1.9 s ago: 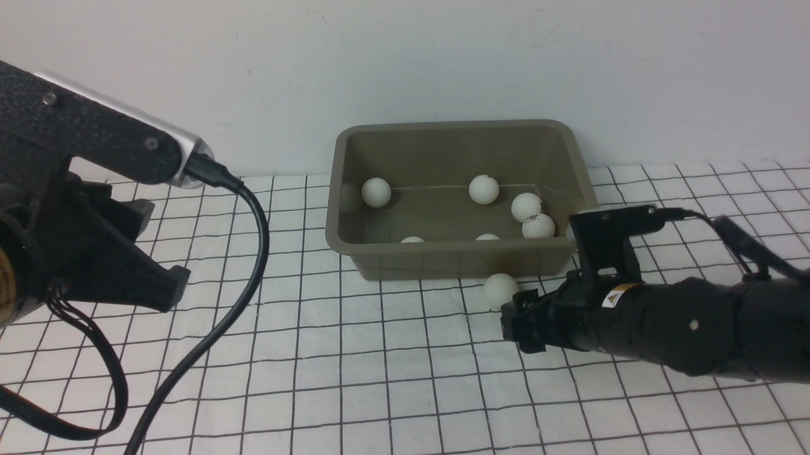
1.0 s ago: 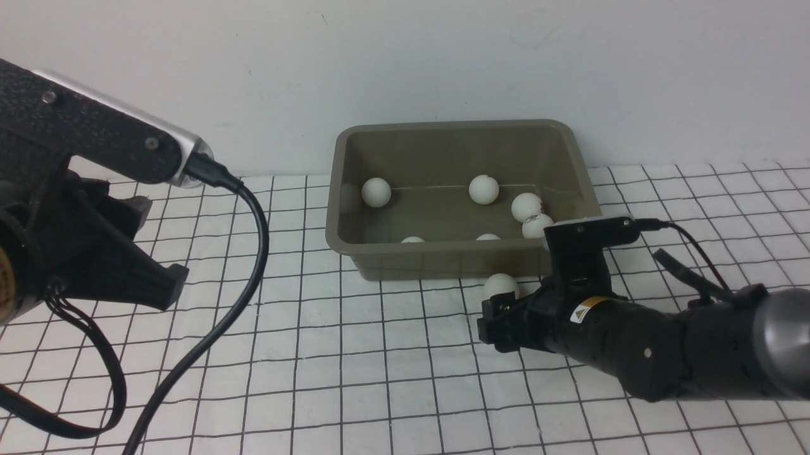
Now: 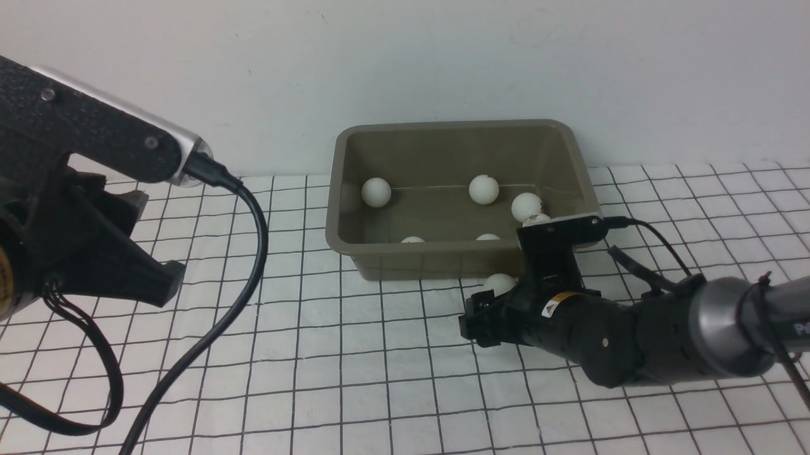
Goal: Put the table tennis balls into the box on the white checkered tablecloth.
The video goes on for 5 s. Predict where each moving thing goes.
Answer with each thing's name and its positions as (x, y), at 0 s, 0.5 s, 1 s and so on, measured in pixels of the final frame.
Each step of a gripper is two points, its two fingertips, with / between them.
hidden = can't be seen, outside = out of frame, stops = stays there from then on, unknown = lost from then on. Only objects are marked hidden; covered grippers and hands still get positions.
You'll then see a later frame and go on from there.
white table tennis ball: (500, 289) (487, 283) (491, 286) (496, 286) (495, 287) (491, 286) (477, 282) (473, 283) (468, 282) (460, 273) (458, 253)
robot's left gripper: (107, 186)/(138, 200) (104, 181)/(136, 196) (100, 176)/(132, 191) (99, 174)/(131, 189) (102, 173)/(133, 188) (104, 172)/(135, 187) (108, 170)/(139, 185) (109, 169)/(140, 185) (102, 158)/(134, 175) stops
robot's right gripper: (474, 306)/(518, 297) (496, 300)/(500, 299) (496, 283)/(496, 283) (477, 315)/(510, 303) (472, 299)/(519, 286) (459, 288)/(504, 278) (454, 298)/(497, 289) (459, 296)/(493, 289) (462, 297)/(488, 291) (453, 293)/(480, 285) (454, 274)/(481, 264)

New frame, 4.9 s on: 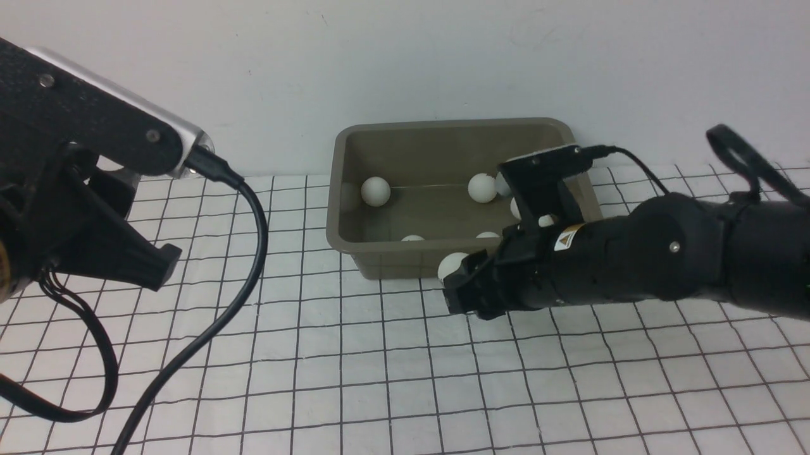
white table tennis ball: (456, 270) (472, 206) (501, 230) (519, 245) hidden hidden hidden hidden hidden hidden hidden
robot's left gripper: (102, 158)/(134, 174) (109, 156)/(142, 170) (136, 151)/(168, 164) (140, 155)/(171, 166) (167, 143)/(198, 155) (170, 142)/(201, 154) (185, 136)/(216, 148) (185, 137)/(216, 149) (205, 126)/(234, 138) (202, 121)/(232, 134) (276, 177)/(301, 195)
robot's right gripper: (452, 289)/(479, 279) (484, 195)/(513, 185) (498, 180)/(530, 165) (499, 128)/(552, 103) outside outside outside outside outside outside outside

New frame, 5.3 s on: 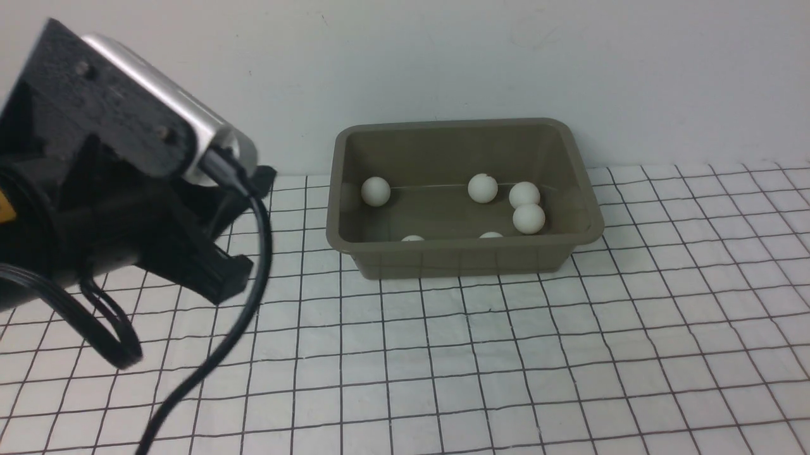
robot's left gripper: (246, 160)/(270, 179) (13, 187)/(47, 198) (23, 399)/(54, 403) outside outside outside outside stops

